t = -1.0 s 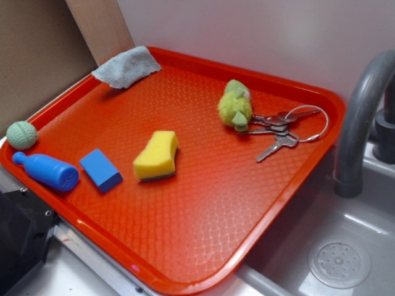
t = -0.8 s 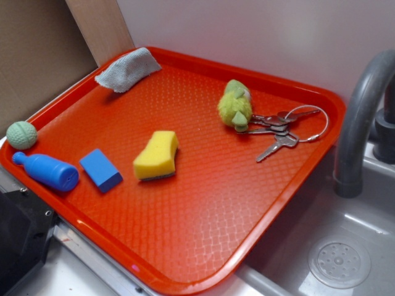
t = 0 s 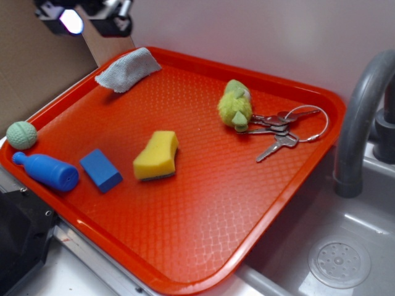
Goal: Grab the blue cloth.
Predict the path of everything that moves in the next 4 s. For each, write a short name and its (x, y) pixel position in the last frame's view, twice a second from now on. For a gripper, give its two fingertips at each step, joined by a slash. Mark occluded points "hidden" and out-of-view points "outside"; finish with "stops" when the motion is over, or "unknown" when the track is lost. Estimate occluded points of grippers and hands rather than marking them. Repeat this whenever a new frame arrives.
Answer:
light blue cloth: (128, 70) (128, 70) (128, 70) (128, 73) (128, 75) (127, 77) (121, 72) (116, 67) (110, 62)
robot's right gripper: (70, 26)/(110, 26) (84, 30)/(122, 27) (87, 35)/(126, 33) (86, 46)/(122, 50) (114, 50)/(143, 59) (129, 70)/(150, 78) (136, 78)/(146, 82) (136, 80)/(144, 83) (107, 31)/(117, 32)

